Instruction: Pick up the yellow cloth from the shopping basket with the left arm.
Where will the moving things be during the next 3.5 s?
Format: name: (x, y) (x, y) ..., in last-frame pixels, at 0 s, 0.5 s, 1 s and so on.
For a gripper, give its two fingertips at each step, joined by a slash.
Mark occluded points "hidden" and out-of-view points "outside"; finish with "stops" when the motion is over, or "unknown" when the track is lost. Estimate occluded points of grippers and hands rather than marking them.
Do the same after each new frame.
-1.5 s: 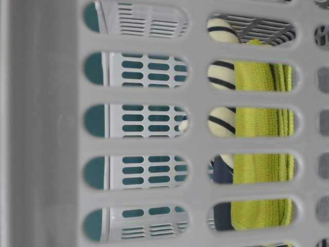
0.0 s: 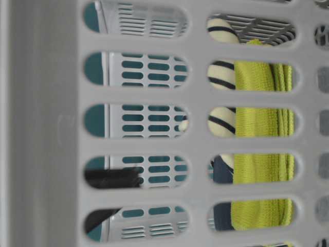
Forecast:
yellow cloth: (263, 142) (265, 145) (264, 148) (253, 150) (100, 175) hidden hidden hidden
robot gripper: (141, 170)/(143, 181) (226, 152)/(225, 165) (288, 138)/(285, 152) (258, 143)/(257, 151) outside outside outside outside

